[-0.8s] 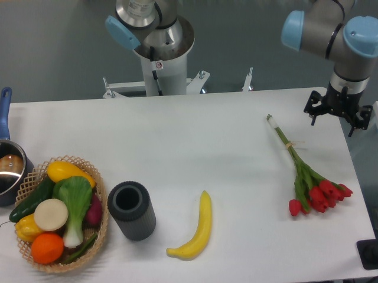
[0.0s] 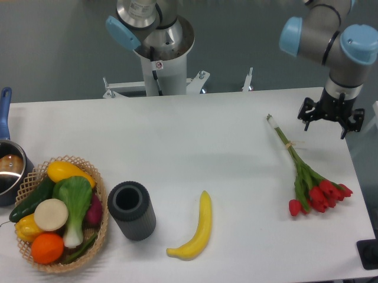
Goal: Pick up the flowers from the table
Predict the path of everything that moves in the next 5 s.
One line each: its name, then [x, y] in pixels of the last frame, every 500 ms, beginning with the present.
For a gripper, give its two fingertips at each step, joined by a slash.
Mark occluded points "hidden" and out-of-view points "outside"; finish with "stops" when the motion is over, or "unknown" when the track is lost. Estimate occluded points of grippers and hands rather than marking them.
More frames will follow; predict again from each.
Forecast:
bunch of red tulips: [309, 176] [309, 176] [309, 176] [309, 176] [309, 176] [309, 176] [310, 177] [317, 176] [303, 169] [265, 154] [243, 140]
gripper: [343, 134]/[309, 125] [326, 146]/[294, 145] [320, 159]/[291, 163] [320, 168]/[292, 173] [319, 170]/[292, 175] [313, 174]/[298, 177] [309, 176]/[303, 178] [317, 171]/[309, 172] [305, 167]/[295, 168] [253, 155]/[240, 150] [233, 148]/[220, 141]

